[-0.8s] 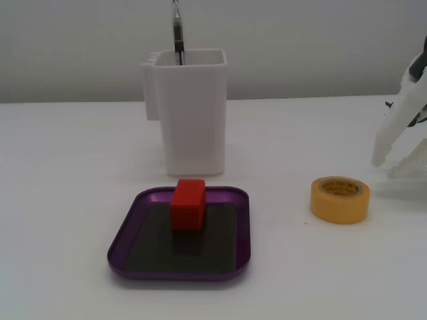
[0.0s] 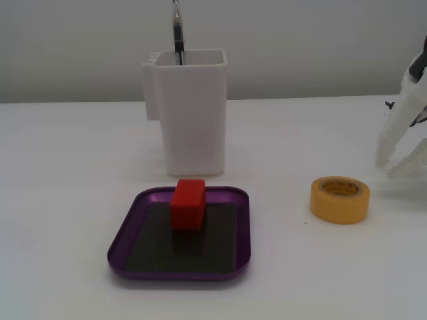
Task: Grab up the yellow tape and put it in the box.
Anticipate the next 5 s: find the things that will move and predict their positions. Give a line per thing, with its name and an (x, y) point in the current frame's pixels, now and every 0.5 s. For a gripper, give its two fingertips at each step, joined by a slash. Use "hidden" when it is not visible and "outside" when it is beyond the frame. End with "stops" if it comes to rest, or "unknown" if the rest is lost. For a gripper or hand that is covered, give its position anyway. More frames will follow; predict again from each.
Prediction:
yellow tape roll: (340, 200) (340, 200) (340, 200) (340, 200) (341, 201) (342, 201) (366, 182) (348, 108) (294, 133) (235, 185) (184, 232)
white robot gripper: (380, 166)/(390, 175) (366, 139)/(373, 149) (369, 127)/(381, 137) (361, 156)/(387, 163) (353, 185)/(394, 190) (348, 203)/(396, 209) (373, 185)/(398, 191) (357, 115)/(378, 135) (305, 139)/(326, 157) (247, 189)/(268, 201) (197, 229)/(225, 236)

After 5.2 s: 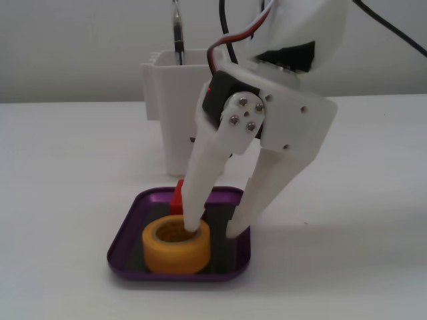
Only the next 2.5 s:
white robot gripper: (191, 230)/(231, 236) (211, 33)/(270, 56) (404, 29)/(426, 61) (365, 105)/(397, 134) (373, 166)/(403, 187) (386, 172)/(402, 187)

